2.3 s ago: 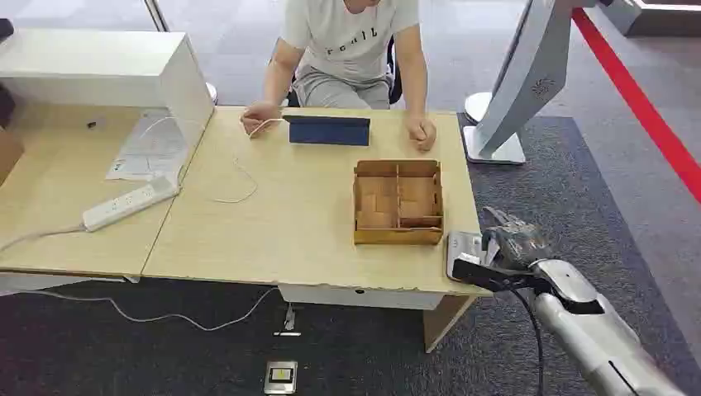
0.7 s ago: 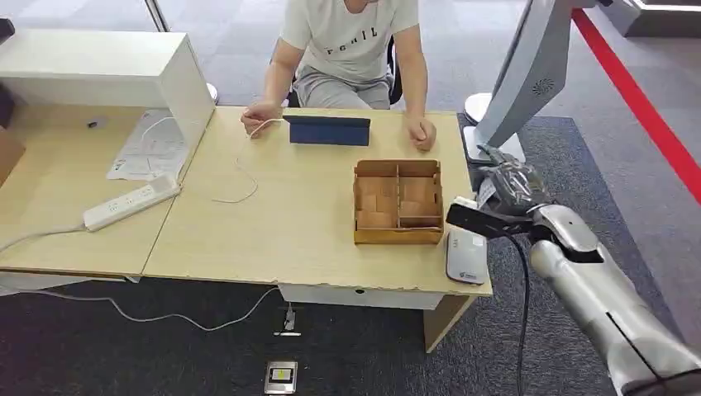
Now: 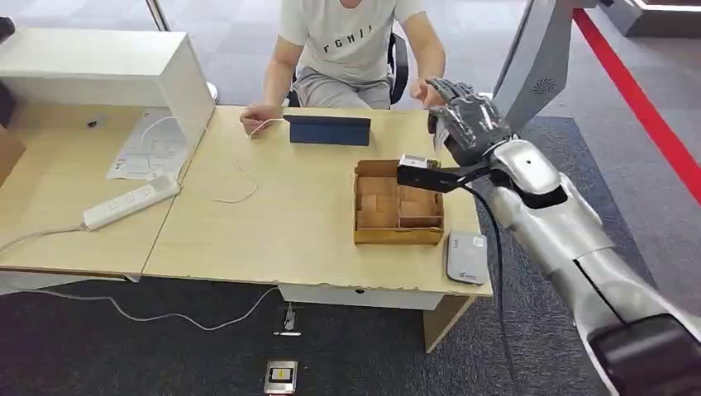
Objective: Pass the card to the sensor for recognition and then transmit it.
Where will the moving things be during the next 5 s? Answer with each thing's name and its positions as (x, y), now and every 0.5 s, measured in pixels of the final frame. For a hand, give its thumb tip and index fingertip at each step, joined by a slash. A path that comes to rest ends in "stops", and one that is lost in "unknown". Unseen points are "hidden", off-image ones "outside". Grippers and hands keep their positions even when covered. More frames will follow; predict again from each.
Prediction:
small white card: (441, 131) (432, 125) (423, 119) (407, 118) (394, 125) (394, 136) stops
robot hand: (435, 121)/(430, 110) (430, 133)/(423, 110) (426, 144)/(415, 109) (412, 156)/(406, 102) (404, 149)/(409, 85) (487, 146)/(496, 93) (567, 180)/(577, 127) (584, 228)/(596, 164) (512, 254)/(519, 182) (462, 230)/(466, 175) (432, 228)/(437, 184)
human hand on the right: (414, 95)/(428, 105) (410, 100)/(423, 109) (406, 104)/(417, 113) (401, 107)/(409, 117) (389, 110)/(396, 122) (383, 130)/(394, 143) (385, 143)/(395, 154) (389, 144)/(395, 150) stops

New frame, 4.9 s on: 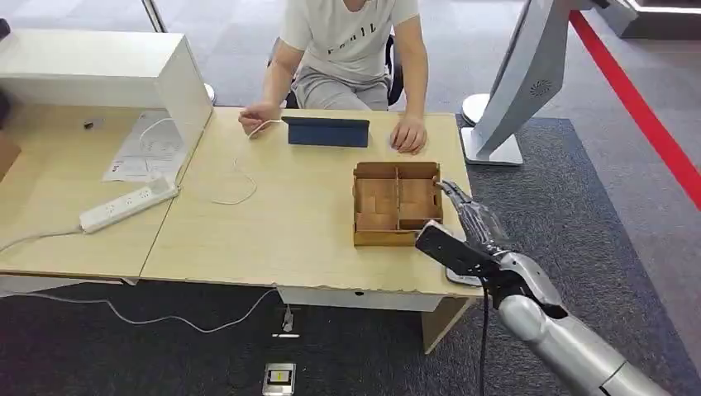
robot hand: (433, 228)/(437, 184) (428, 231)/(437, 185) (423, 234)/(437, 185) (415, 237)/(432, 187) (405, 240)/(423, 190) (407, 242)/(425, 196) (407, 244)/(427, 201) (409, 246)/(426, 208) (420, 246)/(424, 219) (423, 239)/(427, 223) (423, 227)/(426, 211)

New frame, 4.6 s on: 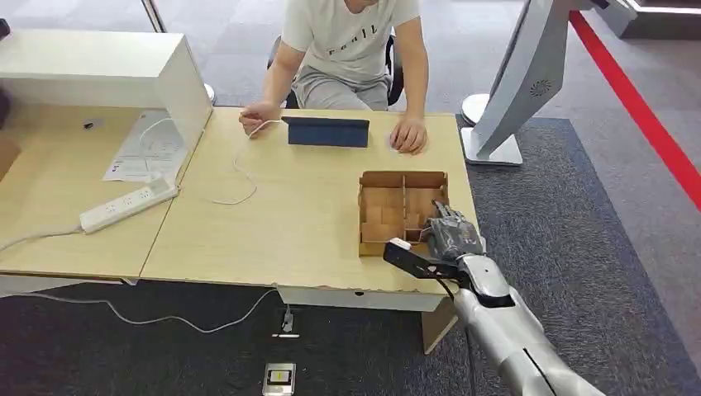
beige card: (426, 234) (425, 223) hidden hidden hidden hidden (407, 114) (405, 127) hidden hidden hidden
robot hand: (424, 237)/(427, 223) (423, 224)/(426, 208) (427, 198)/(424, 186) (429, 133)/(425, 121) (416, 139)/(413, 125) (403, 145)/(400, 129) (396, 163)/(406, 110) (510, 148)/(538, 91) outside outside outside
human hand on the left: (241, 115)/(250, 133) (241, 115)/(250, 133) (240, 115)/(250, 133) (240, 115)/(250, 133) (239, 115)/(249, 133) (239, 115)/(249, 133) (239, 114)/(249, 132) (241, 109)/(246, 121) stops
human hand on the right: (391, 143)/(395, 149) (391, 143)/(395, 149) (391, 140)/(395, 148) (393, 131)/(398, 140) (392, 132)/(400, 136) (391, 132)/(402, 132) (397, 115)/(405, 120) (397, 121)/(406, 125) (389, 121)/(401, 132) (380, 117)/(395, 138) (390, 123)/(407, 143)

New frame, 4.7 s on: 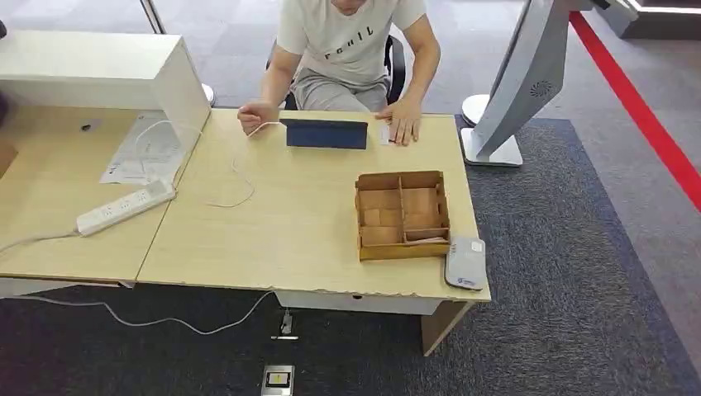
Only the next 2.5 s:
human hand on the left: (240, 112)/(245, 121) (241, 108)/(245, 118) (243, 105)/(245, 115) (249, 103)/(250, 113) (274, 103)/(273, 114) (298, 103)/(296, 115)
human hand on the right: (377, 116)/(392, 140) (399, 128)/(417, 145) (421, 139)/(441, 149) (439, 148)/(461, 153) stops

